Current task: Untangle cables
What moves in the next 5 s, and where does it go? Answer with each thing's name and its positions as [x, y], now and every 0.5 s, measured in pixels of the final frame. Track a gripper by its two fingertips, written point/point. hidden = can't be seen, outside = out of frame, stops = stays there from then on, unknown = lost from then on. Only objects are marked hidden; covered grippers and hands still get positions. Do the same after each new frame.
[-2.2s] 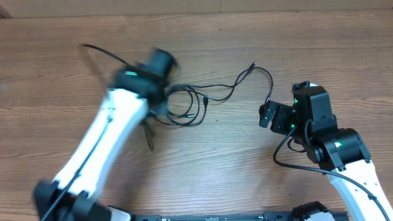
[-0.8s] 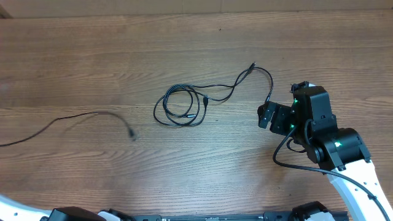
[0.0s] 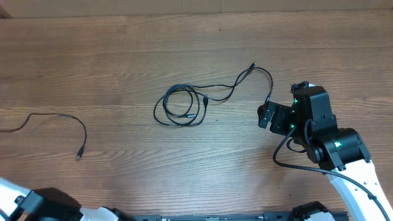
short black USB cable: [48, 125] [68, 123] [87, 122] [103, 120] [101, 120] [101, 120] [101, 120] [101, 120] [98, 127] [93, 136] [93, 136]
robot's left gripper: outside [42, 92]/[42, 92] [80, 124]/[80, 124] [92, 137]/[97, 123] [40, 104]/[51, 71] [59, 109]/[74, 75] [114, 105]/[114, 105] [135, 145]/[135, 144] [116, 170]/[117, 168] [81, 157]/[81, 156] [83, 140]/[90, 122]

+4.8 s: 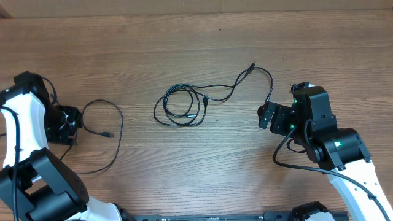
short black USB cable: [93, 136] [93, 136] [93, 136] [93, 136] [92, 137] [88, 142] [81, 152] [76, 138] [74, 128] [86, 132] [93, 150]
robot's left gripper: [76, 142]/[80, 127] [64, 140]/[74, 115] [46, 113]/[73, 92] [62, 127]/[88, 113] [71, 128]/[88, 120] [53, 144]/[53, 143] [21, 162]/[21, 162] outside [89, 56]/[89, 56] [112, 93]/[112, 93] [115, 127]/[115, 127]

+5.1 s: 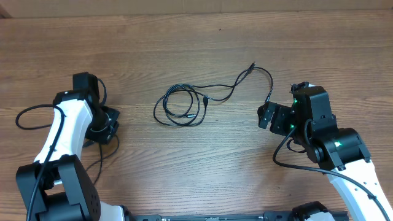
short black USB cable: [94, 156] [88, 168] [79, 176] [64, 177] [56, 176] [56, 176] [56, 176] [40, 169] [38, 169] [32, 165] [30, 160]
robot's left gripper: [112, 133]/[112, 133] [96, 152]/[96, 152] [77, 155]/[77, 155] [39, 163]/[39, 163] [23, 149]/[28, 138] [73, 135]/[83, 107] [81, 159]/[81, 156] [97, 189]/[97, 188] [86, 198]/[86, 198] [58, 185]/[58, 185] [53, 163]/[53, 163]

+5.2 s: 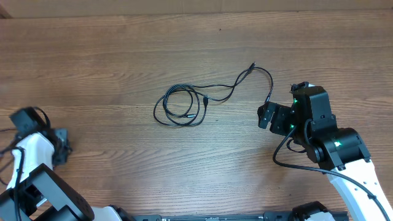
kinked black USB cable: [196, 99] [196, 99] [196, 99] [196, 99] [196, 99] [196, 99] [196, 99] [196, 99] [196, 97] [196, 92] [186, 95]
long black cable with tie: [206, 96] [206, 96] [206, 96] [206, 96] [206, 96] [206, 96] [206, 96] [206, 96] [206, 94] [206, 89] [195, 89]
robot's left gripper: [60, 148]/[60, 148] [51, 127]/[56, 105] [84, 166]/[90, 132] [85, 145]/[102, 121] [127, 130]/[154, 128] [151, 115]/[181, 110] [159, 115]/[173, 108] [164, 111]/[170, 108] [160, 111]/[165, 108] [162, 103]/[162, 103] [161, 86]/[161, 86]
robot's right gripper: [261, 111]/[291, 119] [261, 111]/[291, 119] [261, 111]/[291, 119] [260, 107]/[290, 115] [245, 110]/[272, 116] [244, 110]/[271, 116] stops

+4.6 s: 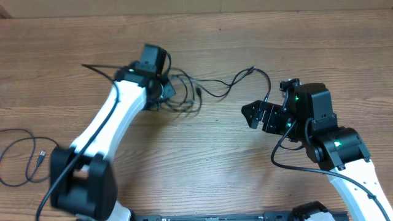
kinked black USB cable: [196, 91] [184, 95] [190, 102] [195, 108] [200, 115] [200, 115] [175, 113] [144, 109] [134, 98] [148, 96] [164, 106]
long black cable with tie: [206, 88] [193, 90] [198, 97] [202, 104] [207, 110] [232, 110] [248, 121] [262, 135] [266, 138] [257, 128] [253, 124]
robot's left gripper: [162, 95]/[162, 95] [163, 87]/[163, 87] [187, 96]/[187, 96] [191, 103]/[191, 103] [195, 105]/[195, 105] [187, 110]/[187, 110] [136, 99]/[136, 99] [81, 100]/[81, 100] [79, 71]/[79, 71] [115, 60]/[115, 60] [139, 79]/[139, 79]
robot's right gripper: [244, 110]/[271, 115] [242, 110]/[268, 116] [225, 104]/[242, 111] [219, 91]/[227, 107] [215, 83]/[216, 88] [259, 103]/[259, 103] [302, 115]/[302, 115] [354, 130]/[354, 130] [367, 141]/[367, 141] [321, 105]/[333, 128] [266, 108]/[286, 124]

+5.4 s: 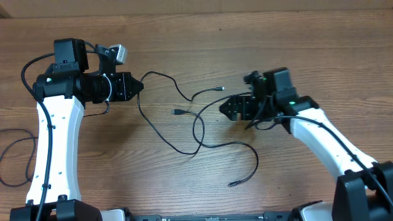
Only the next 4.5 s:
kinked black USB cable: [174, 112] [173, 112] [173, 112] [173, 112] [160, 109] [158, 110] [158, 111] [160, 105] [182, 84] [212, 64]
long black cable with tie: [253, 124] [253, 124] [253, 124] [253, 124] [253, 124] [253, 124] [253, 127] [254, 126] [264, 111] [273, 98]
robot's left gripper: [142, 86]/[142, 86] [134, 88]/[134, 88] [134, 89]/[134, 89] [136, 88]/[136, 88] [114, 86]/[114, 86] [115, 88]/[115, 88] [114, 90]/[114, 90] [111, 93]/[111, 92] [118, 94]/[118, 94] [112, 96]/[112, 95]
robot's right gripper: [219, 109]/[239, 107] [200, 132]/[219, 127] [186, 160]/[193, 144] [186, 154]/[189, 145] [179, 160]/[179, 159] [171, 156]/[183, 136] [170, 158]/[170, 158] [188, 110]/[188, 110] [225, 77]/[225, 77] [232, 77]/[232, 77]

